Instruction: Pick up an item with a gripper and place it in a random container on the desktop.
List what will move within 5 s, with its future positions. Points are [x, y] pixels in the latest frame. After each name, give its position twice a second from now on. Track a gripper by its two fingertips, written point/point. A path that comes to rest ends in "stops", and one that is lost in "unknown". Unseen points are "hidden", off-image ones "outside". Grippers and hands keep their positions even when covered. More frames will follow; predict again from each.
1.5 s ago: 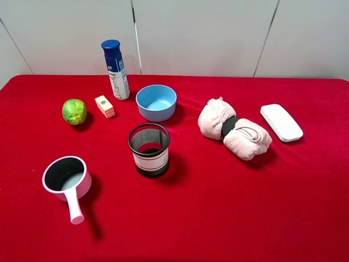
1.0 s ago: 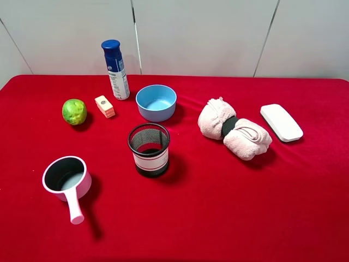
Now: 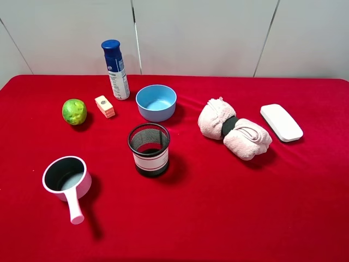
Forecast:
black gripper: outside outside outside outside [0, 93]/[28, 94] [0, 89]/[39, 91] [12, 91]/[52, 93] [27, 95]/[66, 97] [42, 98]/[79, 100] [51, 106]/[87, 108] [58, 113]/[91, 116]

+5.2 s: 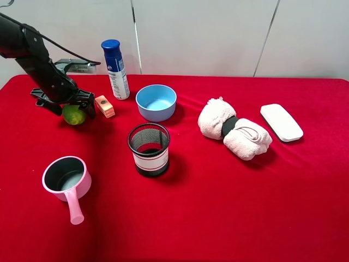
green citrus fruit: [74, 112] [74, 112] [74, 112] [71, 106] [66, 100] [66, 92] [81, 86] [106, 67] [132, 65] [143, 72] [152, 81]
black gripper: [59, 115]/[93, 117] [62, 115]/[90, 117] [64, 114]/[87, 116] [60, 109]/[85, 111] [56, 103]/[82, 105] [54, 94]/[82, 97] [69, 88]/[99, 92] [95, 69]/[124, 73] [122, 65]/[148, 71] [134, 72]/[158, 78] [144, 80]/[166, 87]

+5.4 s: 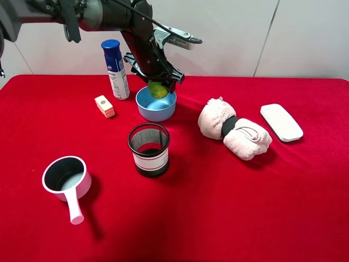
green citrus fruit: [158, 88] [157, 95] [157, 102] stops
black gripper: [151, 86]/[171, 93] [147, 83]/[173, 93] [144, 80]/[175, 94] [132, 66]/[168, 79] [115, 45]/[157, 57] [97, 24]/[146, 36] [43, 37]/[99, 50] [0, 54]/[63, 67] outside outside outside

